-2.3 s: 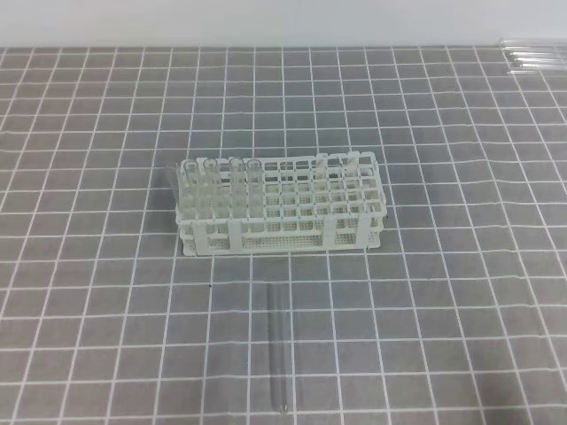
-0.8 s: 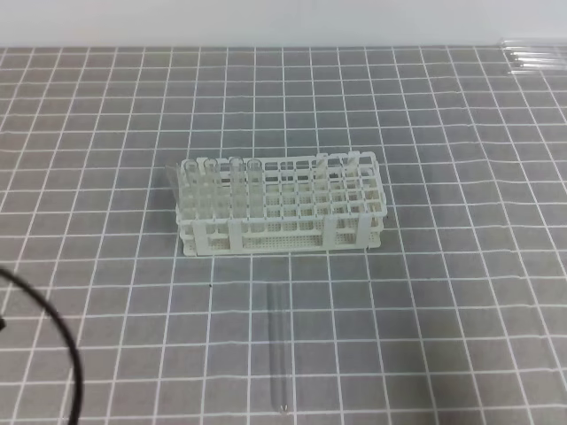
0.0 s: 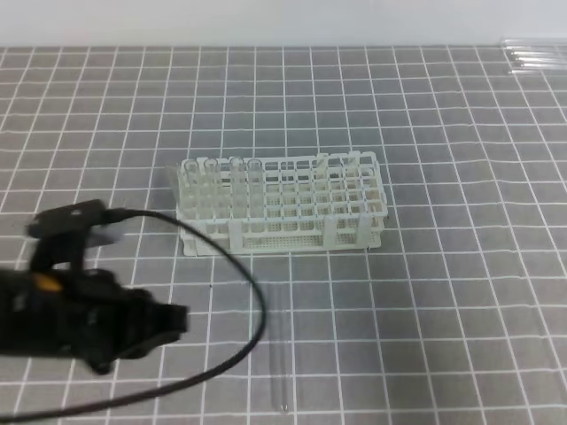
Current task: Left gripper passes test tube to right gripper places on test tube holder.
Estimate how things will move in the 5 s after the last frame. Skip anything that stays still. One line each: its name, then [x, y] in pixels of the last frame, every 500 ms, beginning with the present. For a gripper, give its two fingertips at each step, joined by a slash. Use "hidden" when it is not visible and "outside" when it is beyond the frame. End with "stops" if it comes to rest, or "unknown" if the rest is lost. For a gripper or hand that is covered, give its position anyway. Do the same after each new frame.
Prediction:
clear glass test tube: [278, 346] [278, 346] [278, 346] [278, 346] [283, 346] [289, 343] [298, 329] [293, 250] [248, 245] [199, 250] [195, 239]
left gripper: [184, 312]/[183, 329] [249, 352]/[268, 359] [278, 375]/[316, 380] [257, 377]/[309, 390] [259, 382]/[293, 392] [265, 377]/[281, 385] [272, 357]/[289, 364] [267, 289]/[284, 299] [231, 292]/[249, 304] [196, 294]/[217, 306] [198, 282]/[219, 292]
right gripper: outside outside outside outside outside outside outside outside [428, 312]/[431, 299] [387, 270]/[392, 258] [385, 251]/[394, 235]

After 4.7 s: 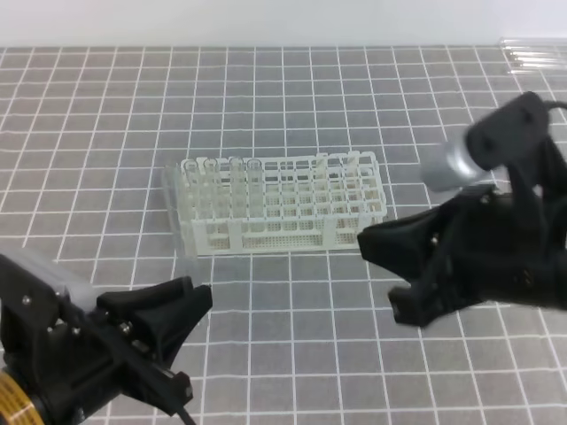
clear glass test tube: [184, 239] [203, 239] [240, 248] [246, 248] [246, 248] [250, 251] [247, 244] [247, 248] [248, 252] [249, 257] [270, 252]
left gripper: [188, 281]/[209, 291] [206, 282]/[226, 292] [238, 286]/[258, 300] [245, 286]/[265, 300] [246, 286]/[265, 300] [247, 289]/[266, 303] [245, 283]/[265, 298] [245, 287]/[264, 301] [244, 285]/[268, 308] [241, 281]/[274, 316] [177, 307]/[205, 336]
right gripper: [361, 243]/[366, 231] [400, 257]/[413, 238] [331, 252]/[352, 228] [256, 230]/[295, 195] [216, 212]/[260, 179] [206, 210]/[249, 178] [207, 209]/[247, 182] [215, 206]/[240, 187] [217, 208]/[237, 192] [217, 214]/[237, 198] [238, 210]/[258, 193]

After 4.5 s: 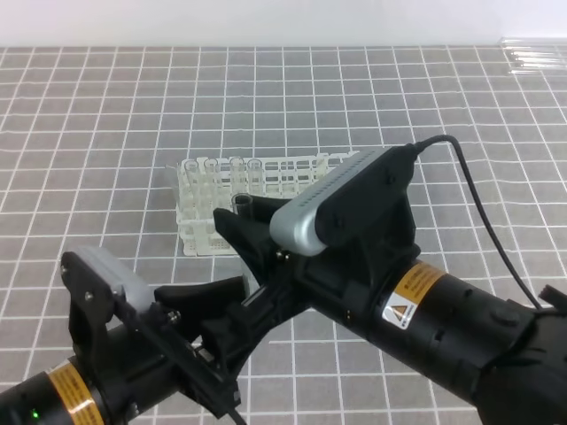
clear glass test tube: [249, 257] [270, 252] [290, 248] [311, 243] [312, 241] [322, 227] [342, 196] [304, 151] [279, 135] [276, 152] [274, 152]
left gripper: [241, 281]/[274, 316] [177, 307]/[205, 336] [114, 333]/[137, 355] [51, 359]/[68, 375] [46, 359]/[64, 373] stops
right gripper: [217, 214]/[237, 198] [238, 210]/[258, 193] [258, 205]/[279, 188] [279, 200]/[300, 183] [280, 197]/[301, 180] [294, 182]/[315, 166] [324, 145]/[348, 131] [287, 100]/[308, 89] [262, 88]/[281, 79] [257, 109]/[274, 100] [254, 108]/[271, 100]

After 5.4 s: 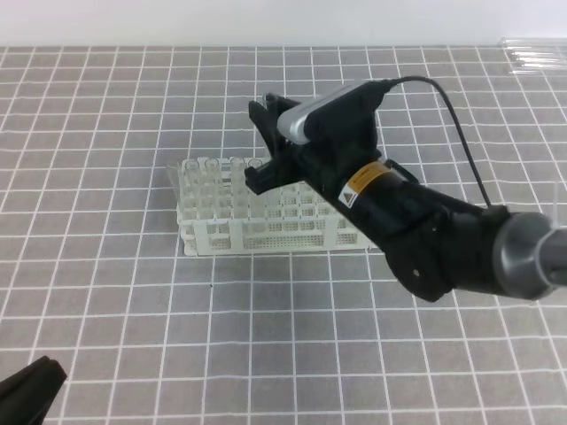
clear glass test tube: [274, 151] [279, 149] [276, 154] [277, 159] [278, 157] [276, 164] [274, 179] [271, 193] stops
right gripper: [252, 105]/[269, 97] [261, 106]/[279, 97] [256, 112]/[274, 102] [259, 118]/[276, 108] [260, 115]/[277, 105] [259, 115]/[280, 104] [257, 117]/[282, 105] [255, 119]/[285, 105] [303, 76]/[317, 64] outside outside

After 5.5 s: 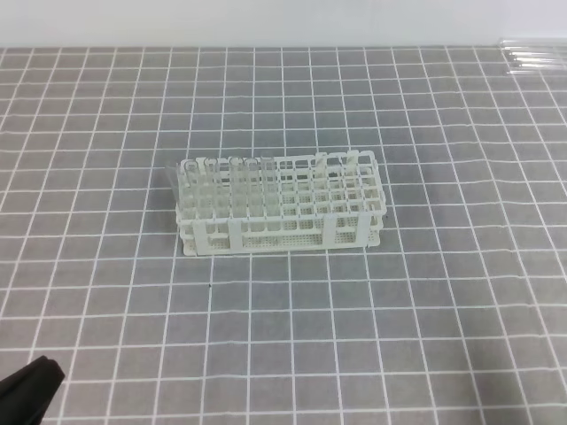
left gripper: [44, 359]/[62, 373] [43, 358]/[60, 373] [40, 358]/[58, 373] [40, 358]/[58, 373] [74, 378]/[89, 393] outside outside outside outside outside outside

